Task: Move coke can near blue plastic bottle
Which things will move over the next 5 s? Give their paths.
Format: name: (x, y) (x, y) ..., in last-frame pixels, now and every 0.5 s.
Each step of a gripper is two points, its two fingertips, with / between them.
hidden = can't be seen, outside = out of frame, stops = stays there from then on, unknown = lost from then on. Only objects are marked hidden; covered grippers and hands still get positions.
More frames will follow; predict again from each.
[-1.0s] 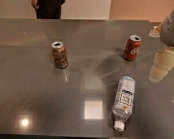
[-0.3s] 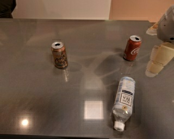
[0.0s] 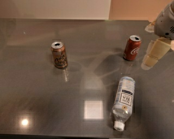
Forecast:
red coke can: (132, 48) (132, 48) (132, 48) (132, 48) (132, 48) (132, 48) (132, 48) (131, 49) (131, 49) (126, 52) (118, 56)
robot gripper: (144, 68)/(146, 29) (139, 62)/(145, 28) (137, 57)/(146, 26) (136, 53)/(146, 26) (135, 51)/(145, 28) (133, 53)/(142, 32) (132, 53)/(139, 35) (131, 51)/(136, 38) (130, 50)/(133, 42) (125, 53)/(128, 44) (118, 58)/(120, 48)

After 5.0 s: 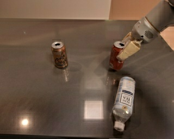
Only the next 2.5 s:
red coke can: (118, 56) (114, 62) (112, 67) (112, 69) (111, 72) (111, 73)
robot gripper: (118, 58)/(120, 48) (115, 64)/(116, 52) (114, 70)/(113, 56) (113, 73)/(112, 59) (113, 76)/(112, 61) (113, 77)/(111, 62)

